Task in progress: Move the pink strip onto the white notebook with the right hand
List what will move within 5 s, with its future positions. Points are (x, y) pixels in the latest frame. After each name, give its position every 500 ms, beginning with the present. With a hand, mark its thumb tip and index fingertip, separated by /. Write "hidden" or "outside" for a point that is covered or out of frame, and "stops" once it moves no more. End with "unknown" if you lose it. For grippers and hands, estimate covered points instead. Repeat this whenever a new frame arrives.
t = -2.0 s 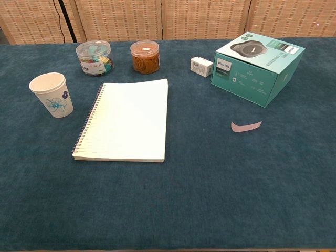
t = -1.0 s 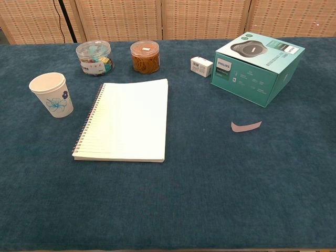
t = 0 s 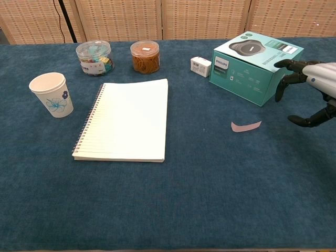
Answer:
pink paper strip: (246, 128) (246, 128) (246, 128) (246, 128) (246, 128) (245, 127) (243, 127) (238, 123) (213, 115) (171, 115) (131, 115)
right robot hand: (288, 118)/(277, 101) (277, 121)/(267, 106) (262, 128)/(250, 114) (253, 130)/(243, 120) (251, 129)/(247, 123) (251, 127)/(249, 124) (249, 126)/(248, 124) (244, 121)/(243, 119) (220, 113)/(219, 111) (178, 112)/(177, 110) (137, 113)/(136, 111)

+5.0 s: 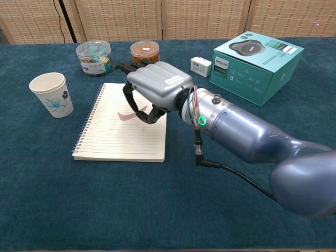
pink paper strip: (131, 115) (121, 130) (128, 121) (139, 125) stops
left robot hand: outside outside outside outside outside outside outside (0, 71)/(39, 18) (36, 113)/(76, 64) (100, 132)/(118, 96) (121, 138)/(123, 111)
right robot hand: (137, 113)/(136, 111) (128, 127)/(127, 125) (135, 117)/(134, 115) (137, 117)/(120, 105) (158, 83)/(132, 58) (229, 61)/(203, 14) (321, 9)/(326, 0) outside outside outside outside

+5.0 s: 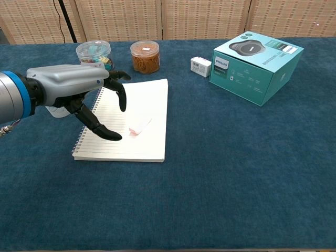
left robot hand: (121, 138)/(123, 111) (132, 150)/(132, 123) (139, 155)/(137, 129) (134, 158)/(132, 131) (132, 161)/(129, 134) (129, 161)/(127, 135) (129, 162)/(127, 135) (128, 162)/(126, 135) (129, 165)/(127, 138) (127, 165)/(125, 137) (119, 147)/(119, 115)

